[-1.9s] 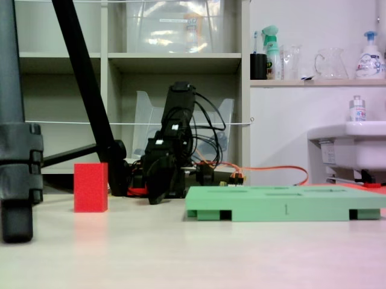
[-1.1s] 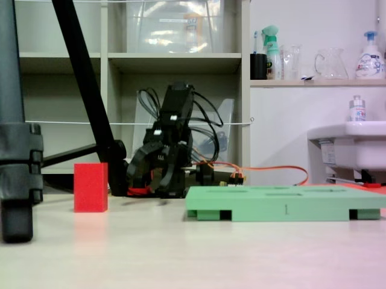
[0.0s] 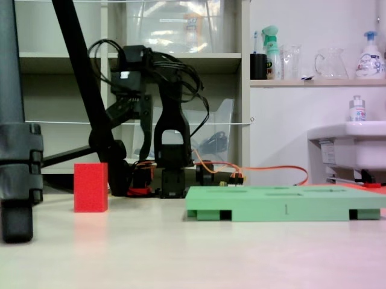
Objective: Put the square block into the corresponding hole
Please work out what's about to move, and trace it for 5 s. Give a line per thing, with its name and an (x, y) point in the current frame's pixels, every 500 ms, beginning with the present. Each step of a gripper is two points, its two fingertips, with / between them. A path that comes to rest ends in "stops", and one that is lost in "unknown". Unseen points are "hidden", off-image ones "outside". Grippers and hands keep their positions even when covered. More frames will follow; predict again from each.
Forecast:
red square block: (91, 187) (91, 187) (91, 187) (96, 186) (102, 185) (184, 143) (245, 129) (267, 150) (281, 162) (287, 164) (284, 164)
gripper: (95, 154)/(135, 155) (78, 160)/(119, 161) (69, 176)/(112, 176) (83, 195)/(111, 193) (97, 186)/(120, 185) (159, 126)/(183, 125) (237, 135)/(261, 130) (252, 146)/(277, 140) (267, 162)/(292, 155) (272, 167)/(297, 160) (267, 167)/(292, 161)

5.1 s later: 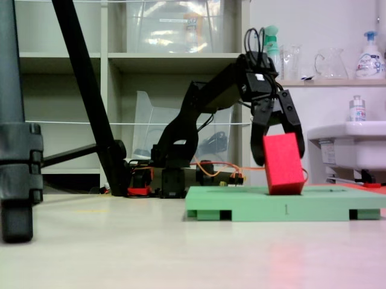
red square block: (283, 164) (282, 169) (280, 173) (280, 172) (280, 171) (280, 172) (280, 174) (281, 174) (281, 172) (278, 165) (271, 154)
gripper: (267, 167)/(292, 161) (262, 173)/(287, 169) (261, 176)/(287, 171) (258, 177)/(284, 172) (258, 174)/(283, 169) (260, 173)/(285, 169) (259, 179)/(285, 175) (256, 185)/(282, 180) (254, 177)/(280, 172) (246, 154)/(271, 149) (255, 150)/(278, 147)

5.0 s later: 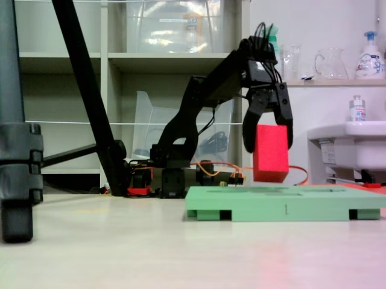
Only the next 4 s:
red square block: (271, 154) (271, 163) (271, 166) (276, 167) (282, 169) (284, 175) (285, 183) (284, 189) (284, 189)
gripper: (255, 150)/(278, 147) (254, 168)/(277, 166) (252, 177)/(276, 175) (257, 181)/(283, 178) (265, 189)/(291, 185) (270, 189)/(296, 185) (262, 199)/(290, 196) (208, 112)/(242, 115) (120, 49)/(146, 69)

